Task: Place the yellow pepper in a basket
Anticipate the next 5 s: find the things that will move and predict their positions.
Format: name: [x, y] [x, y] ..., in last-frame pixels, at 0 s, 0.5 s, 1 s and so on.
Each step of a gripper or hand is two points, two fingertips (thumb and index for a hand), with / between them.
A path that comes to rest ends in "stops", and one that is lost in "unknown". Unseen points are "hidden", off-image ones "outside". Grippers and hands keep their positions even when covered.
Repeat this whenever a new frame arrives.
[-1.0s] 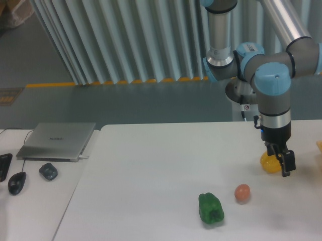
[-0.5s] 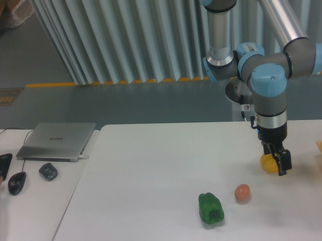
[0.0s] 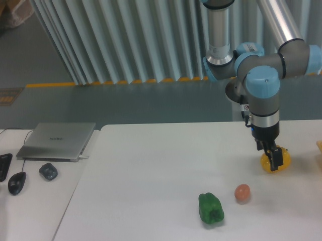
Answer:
yellow pepper: [275, 160] [275, 160] [275, 160] [275, 160] [275, 160] [275, 160] [276, 159] [276, 158] [277, 158] [289, 154] [313, 157]
human hand: outside outside [1, 174]/[5, 168] [5, 178]/[15, 172] [5, 179]/[13, 172] [3, 181]/[12, 174] [2, 181]/[11, 174] [2, 181]/[10, 174] [2, 181]/[10, 174] [0, 176]/[3, 169] outside
gripper: [275, 169]/[262, 150] [273, 160]/[261, 142] [292, 154]/[274, 138] [286, 156]/[263, 144] [285, 161]/[263, 148] [285, 163]/[265, 148] [283, 164]/[264, 149] [281, 164]/[266, 152] [280, 161]/[269, 153] [284, 156]/[274, 146] outside/[315, 150]

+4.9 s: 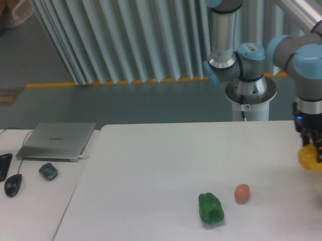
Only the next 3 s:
gripper: [314, 157]/[305, 147] outside outside outside outside outside/[314, 155] [283, 161]/[270, 139]

